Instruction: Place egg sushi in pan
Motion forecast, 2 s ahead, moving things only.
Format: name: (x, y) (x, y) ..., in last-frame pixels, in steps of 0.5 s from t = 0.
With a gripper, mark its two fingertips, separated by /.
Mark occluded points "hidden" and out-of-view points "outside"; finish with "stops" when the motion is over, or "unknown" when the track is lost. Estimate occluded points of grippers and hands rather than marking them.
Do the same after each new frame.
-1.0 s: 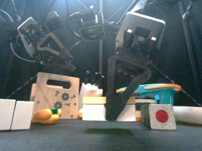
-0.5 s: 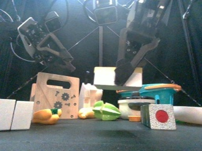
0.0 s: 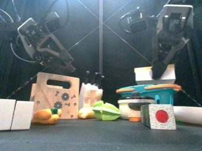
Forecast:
yellow and white egg sushi: (155, 76) (181, 85) (190, 96) (194, 106) (196, 112)
right gripper: (156, 79)/(152, 83) (183, 91)/(176, 93) (193, 102)/(186, 102) (198, 111)/(190, 110) (199, 114)/(192, 112)

